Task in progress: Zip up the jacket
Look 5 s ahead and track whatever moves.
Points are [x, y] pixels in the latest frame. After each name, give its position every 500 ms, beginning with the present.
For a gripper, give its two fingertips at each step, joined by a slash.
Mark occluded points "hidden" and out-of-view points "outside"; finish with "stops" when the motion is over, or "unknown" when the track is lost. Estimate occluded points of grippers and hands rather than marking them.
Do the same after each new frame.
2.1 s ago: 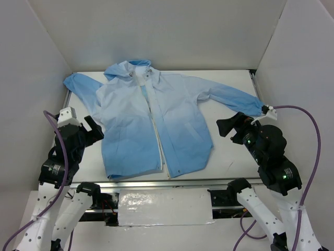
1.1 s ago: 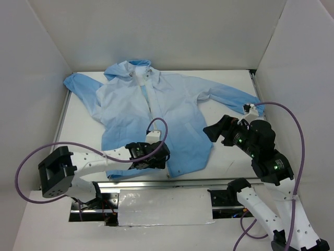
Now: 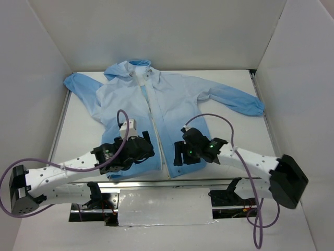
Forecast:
robot's left gripper: [134, 150]/[152, 146] [128, 151]/[146, 148] [150, 157]/[164, 156] [165, 158]/[175, 157] [173, 160]/[177, 159] [174, 160]/[174, 160] [172, 158]/[172, 158] [175, 155]/[175, 155] [176, 154]/[176, 154] [177, 154]/[177, 154] [170, 148]/[179, 153]
robot's right gripper: [175, 164]/[186, 162] [172, 165]/[172, 165] [172, 147]/[172, 147] [178, 151]/[178, 151] [180, 153]/[180, 153] [183, 154]/[183, 154] [181, 151]/[187, 151] [177, 160]/[184, 158] [175, 164]/[180, 162] [175, 163]/[176, 163] [175, 161]/[176, 161]

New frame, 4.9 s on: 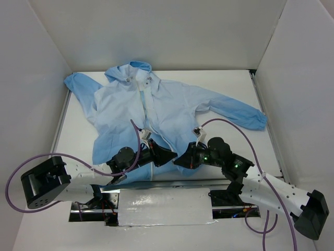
robot's left gripper: [175, 152]/[177, 153] [148, 143]/[162, 142] [134, 171]/[150, 172] [137, 173]/[151, 174] [141, 175]/[151, 177] [143, 178]/[150, 179] [149, 177]/[153, 177] [154, 175]/[155, 175] [155, 166]/[158, 166] [159, 169]/[159, 169] [161, 172]/[163, 172]

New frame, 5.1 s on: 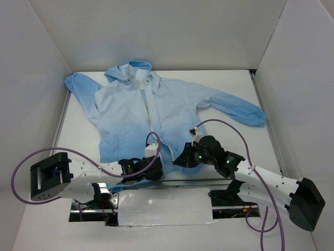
robot's left gripper: [160, 173]/[162, 173] [155, 174]/[164, 175] [149, 174]/[160, 175] [151, 174]/[162, 175] [152, 175]/[162, 176] [158, 174]/[160, 175] [160, 174]/[160, 174] [162, 161]/[163, 161] [161, 156]/[161, 156] [152, 156]/[152, 156] [157, 157]/[157, 157]
robot's right gripper: [175, 162]/[175, 162] [175, 162]/[176, 162] [176, 162]/[177, 162] [178, 161]/[178, 161] [178, 162]/[179, 161] [178, 161]/[179, 161] [178, 162]/[179, 162] [172, 163]/[173, 163] [168, 165]/[169, 165] [165, 167]/[166, 167] [163, 159]/[164, 159]

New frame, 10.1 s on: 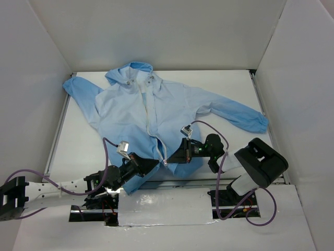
robot's left gripper: [158, 160]/[158, 160] [159, 161]/[159, 161] [159, 160]/[159, 160] [160, 158]/[160, 158] [158, 160]/[158, 160] [160, 163]/[160, 163] [160, 164]/[160, 164] [162, 166]/[162, 166] [163, 166]/[163, 166] stops
robot's right gripper: [166, 160]/[166, 160] [166, 159]/[166, 159] [165, 156]/[165, 156] [162, 149]/[161, 150] [162, 152]/[162, 152] [165, 145]/[165, 144] [167, 130]/[174, 128] [167, 165]/[172, 162] [166, 166]/[171, 165] stops

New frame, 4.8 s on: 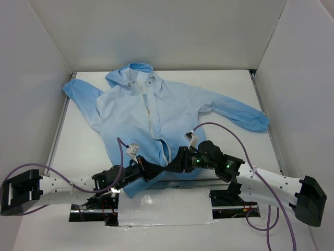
light blue hooded jacket: [160, 125] [160, 125] [160, 125] [160, 125] [160, 125] [161, 126] [162, 127] [161, 126] [164, 127] [165, 127] [168, 127]
robot's left gripper: [164, 167]/[164, 167] [165, 168]/[165, 168] [165, 168]/[165, 168] [166, 168]/[166, 168] [168, 168]/[169, 168] [172, 171]/[172, 171] [171, 175]/[171, 175] [169, 174]/[169, 174] [168, 179]/[168, 179] [163, 170]/[172, 180] [156, 131]/[172, 133]
robot's right gripper: [165, 168]/[170, 167] [167, 167]/[169, 167] [168, 167]/[168, 167] [169, 167]/[169, 167] [171, 162]/[171, 162] [170, 154]/[170, 154] [166, 145]/[166, 145] [159, 132]/[159, 132] [162, 108]/[162, 108] [160, 91]/[160, 91] [159, 95]/[159, 95]

